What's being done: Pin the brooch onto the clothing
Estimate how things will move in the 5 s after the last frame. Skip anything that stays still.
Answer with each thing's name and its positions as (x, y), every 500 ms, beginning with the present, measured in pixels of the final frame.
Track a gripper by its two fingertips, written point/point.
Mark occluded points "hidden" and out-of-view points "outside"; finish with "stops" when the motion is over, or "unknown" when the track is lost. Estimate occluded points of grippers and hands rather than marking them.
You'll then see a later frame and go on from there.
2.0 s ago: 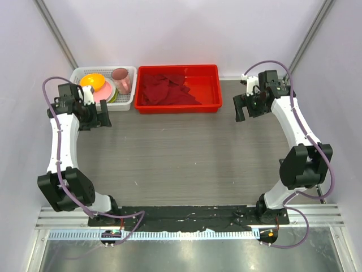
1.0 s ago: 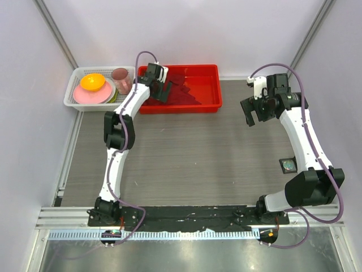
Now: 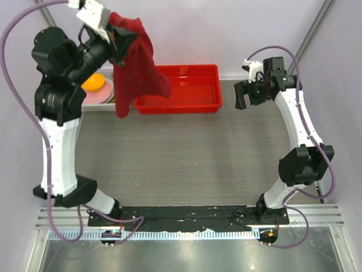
dark red T-shirt: (137, 67) (168, 165) (169, 166) (169, 166) (168, 167) (169, 165) (169, 165) (170, 165) (170, 162) (170, 164) (174, 163)
robot's left gripper: (141, 33)/(141, 33) (168, 121)/(177, 134) (128, 146)/(138, 153) (133, 144)/(143, 146) (135, 140)/(142, 141) (137, 141)/(142, 144) (159, 131)/(162, 146) (174, 134)/(174, 148) (178, 124)/(178, 124) (186, 122)/(186, 122) (224, 127)/(226, 135)
robot's right gripper: (237, 107)/(254, 100) (234, 126)/(249, 118) (201, 150)/(208, 137) (175, 166)/(180, 153) (178, 172)/(182, 164) (198, 143)/(198, 143) (193, 144)/(193, 144) (194, 143)/(194, 143) (203, 126)/(204, 123) (213, 141)/(217, 125) (220, 152)/(221, 132)

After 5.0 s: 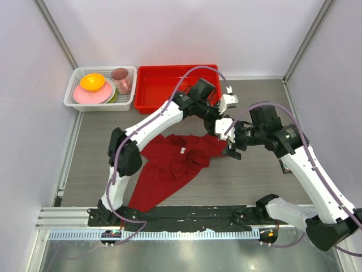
robot's left gripper: (223, 127)/(225, 136) (165, 146)/(168, 156) (168, 162)/(170, 172) (171, 174)/(176, 178) (174, 176)/(180, 178) (177, 174)/(179, 174) (163, 129)/(163, 129) (140, 177)/(140, 177) (142, 172)/(142, 172) (142, 172)/(142, 172) (144, 168)/(144, 168)
robot's right gripper: (220, 152)/(221, 132) (213, 153)/(213, 140) (211, 152)/(213, 144) (211, 154)/(213, 149) (212, 155)/(214, 150) (212, 158)/(214, 152) (214, 140)/(214, 140) (215, 181)/(214, 168) (207, 176)/(206, 167) (208, 190)/(207, 181) (209, 175)/(209, 175)

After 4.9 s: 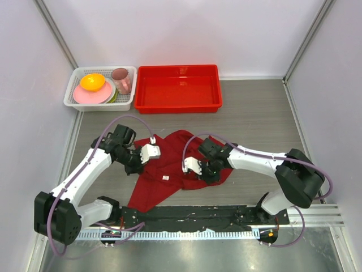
dark red T-shirt: (177, 165) (179, 148) (179, 162) stops
robot's left gripper: (143, 172)/(143, 172) (156, 128)/(156, 128) (158, 163)/(158, 172) (166, 178)/(165, 181) (170, 179)/(170, 181) (174, 173)/(173, 177) (176, 174)/(175, 177) (176, 173)/(174, 177) (176, 170)/(175, 173) (173, 157)/(173, 157) (159, 145)/(159, 145)
robot's right gripper: (208, 182)/(208, 182) (220, 117)/(220, 117) (229, 137)/(229, 137) (229, 137)/(229, 137) (229, 137)/(229, 137) (229, 137)/(229, 137) (229, 137)/(229, 137) (229, 137)/(229, 137) (229, 137)/(229, 137) (229, 137)/(229, 137) (226, 119)/(226, 119)

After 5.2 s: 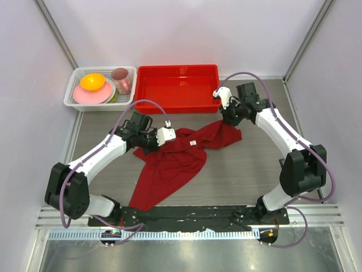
dark red T-shirt: (179, 159) (179, 159) (179, 159) (171, 137) (162, 113) (181, 128) (189, 159) (191, 176) stops
robot's left gripper: (159, 150)/(159, 150) (159, 149)/(160, 155) (156, 147)/(156, 147) (143, 91)/(143, 91) (116, 80)/(116, 80) (88, 86)/(88, 86) (131, 92)/(133, 93) (120, 117)/(134, 122) (132, 143)/(143, 146) (142, 153)/(150, 160) (145, 160)/(149, 171)
robot's right gripper: (225, 122)/(225, 122) (226, 127)/(226, 127) (227, 127)/(227, 127) (224, 77)/(224, 77) (213, 76)/(213, 76) (260, 45)/(260, 45) (216, 73)/(232, 62) (226, 114)/(239, 107) (234, 132)/(243, 128) (240, 138)/(240, 138) (243, 132)/(243, 132)

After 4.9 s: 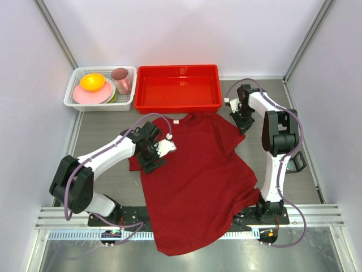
dark red T-shirt: (191, 177) (191, 176) (190, 175) (189, 175) (188, 174) (187, 173) (186, 172) (185, 171) (183, 170) stops
robot's left gripper: (146, 161)/(151, 172) (143, 161)/(145, 165) (144, 159)/(147, 170) (140, 160)/(140, 162) (111, 145)/(111, 145) (107, 139)/(108, 139) (111, 135)/(120, 142) (118, 156)/(121, 158) (111, 151)/(113, 151) (113, 130)/(124, 136) (209, 168)/(209, 179)
robot's right gripper: (242, 134)/(242, 134) (246, 127)/(246, 127) (246, 127)/(246, 127) (247, 127)/(247, 127) (252, 125)/(252, 125) (253, 118)/(256, 116) (245, 129)/(256, 122) (219, 166)/(220, 160) (204, 191)/(204, 186) (215, 152)/(219, 146) (249, 141)/(256, 140)

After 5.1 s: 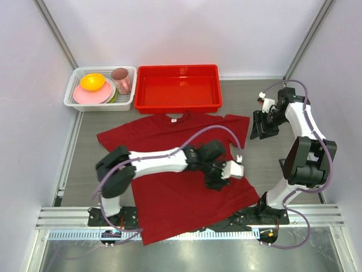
robot's left gripper: (222, 180)/(221, 189) (245, 191)/(244, 199) (247, 195)/(246, 204) (236, 196)/(236, 196) (237, 203)/(237, 203) (241, 210)/(240, 212) (202, 185)/(199, 192) (152, 192)/(151, 195) (143, 196)/(142, 197) (166, 184)/(165, 186) (165, 196)/(165, 197)
robot's right gripper: (251, 138)/(259, 138) (251, 140)/(260, 141) (251, 141)/(259, 142) (251, 141)/(260, 142) (251, 142)/(259, 143) (250, 142)/(258, 143) (249, 142)/(258, 142) (243, 146)/(251, 145) (245, 147)/(253, 145) stops

